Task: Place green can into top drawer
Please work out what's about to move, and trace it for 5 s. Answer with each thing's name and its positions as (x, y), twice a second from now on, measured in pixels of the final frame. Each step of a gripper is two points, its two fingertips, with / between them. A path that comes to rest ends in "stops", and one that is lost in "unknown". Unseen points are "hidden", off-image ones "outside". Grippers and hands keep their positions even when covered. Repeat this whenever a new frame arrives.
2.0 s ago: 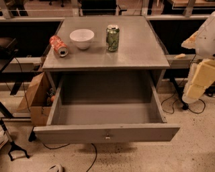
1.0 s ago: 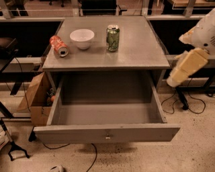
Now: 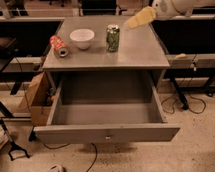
green soda can: (113, 38) (113, 38) (113, 38) (113, 38) (113, 38) (113, 38) (113, 38) (113, 38) (113, 38) (120, 33) (126, 29)
robot gripper with yellow fingers: (126, 27)/(129, 23) (106, 17)/(110, 15) (89, 18)/(94, 16) (91, 21)/(96, 19) (96, 28)/(100, 23) (102, 35)/(106, 29) (100, 40)/(105, 32) (98, 37)/(105, 31) (96, 35)/(104, 30) (105, 30)/(113, 26) (115, 26)/(123, 23)

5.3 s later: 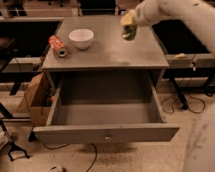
green soda can: (131, 26) (140, 21) (142, 25) (144, 27) (145, 32) (145, 54) (129, 76) (128, 86) (125, 87) (114, 101) (115, 105)
robot gripper with yellow fingers: (122, 23)/(129, 20) (131, 17)/(137, 17) (133, 21)/(139, 20) (135, 23)/(141, 22) (137, 28)/(143, 26) (136, 50)/(142, 47) (119, 73)/(126, 68) (117, 83)/(124, 78) (115, 85)/(122, 79) (105, 98)/(112, 92) (106, 103)/(114, 97)

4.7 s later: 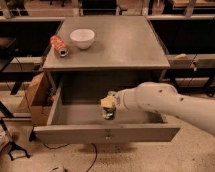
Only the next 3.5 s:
green soda can: (111, 105) (114, 101) (110, 87) (104, 89) (96, 94) (95, 94) (94, 95) (98, 95)
robot gripper with yellow fingers: (101, 102)/(109, 97) (105, 98)/(113, 93) (102, 84)/(111, 80) (97, 85)/(106, 81) (90, 89)/(98, 85) (89, 89)/(97, 86) (88, 89)/(97, 86) (92, 89)/(100, 86)

